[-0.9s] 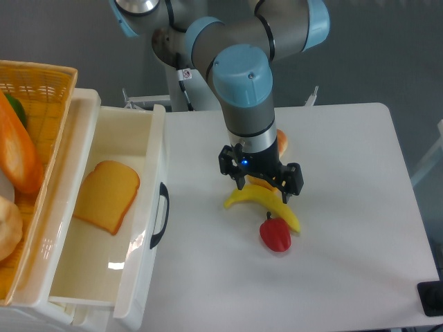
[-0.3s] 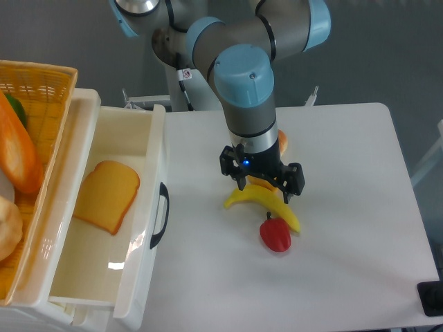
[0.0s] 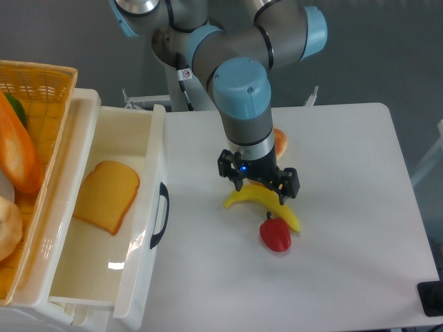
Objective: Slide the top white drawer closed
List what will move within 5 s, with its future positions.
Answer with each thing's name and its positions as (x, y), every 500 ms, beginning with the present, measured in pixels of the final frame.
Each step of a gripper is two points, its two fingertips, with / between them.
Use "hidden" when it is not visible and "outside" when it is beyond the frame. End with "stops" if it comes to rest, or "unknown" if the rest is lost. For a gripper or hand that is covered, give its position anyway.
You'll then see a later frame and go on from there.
white drawer with black handle: (112, 214) (112, 214) (112, 214) (112, 214) (112, 214) (112, 214) (112, 214) (110, 214) (106, 213) (98, 212) (85, 210)
slice of toast bread: (107, 196) (107, 196) (107, 196) (107, 196) (107, 196) (107, 196) (107, 196) (105, 196) (101, 196) (91, 195) (74, 193)
gripper: (282, 201)/(241, 188) (270, 203)/(232, 190) (247, 216)/(207, 210) (235, 221)/(196, 216) (229, 224)/(189, 218) (228, 224)/(188, 218) (225, 224)/(185, 218) (222, 224)/(182, 217) (219, 224)/(179, 217) (207, 224)/(166, 216) (189, 225)/(148, 214)

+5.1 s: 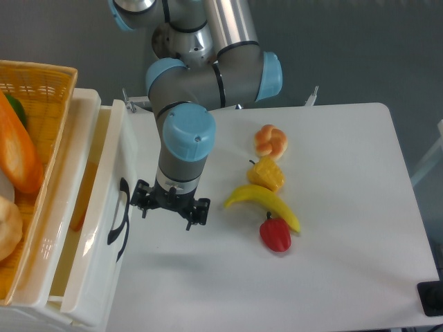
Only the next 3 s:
white drawer with black handle: (82, 210) (78, 209) (75, 208) stops
gripper: (186, 225)/(146, 214) (177, 226)/(137, 214) (175, 226)/(134, 213) (177, 227)/(136, 214) (234, 225)/(192, 213) (295, 194)/(253, 180) (357, 152)/(316, 136)

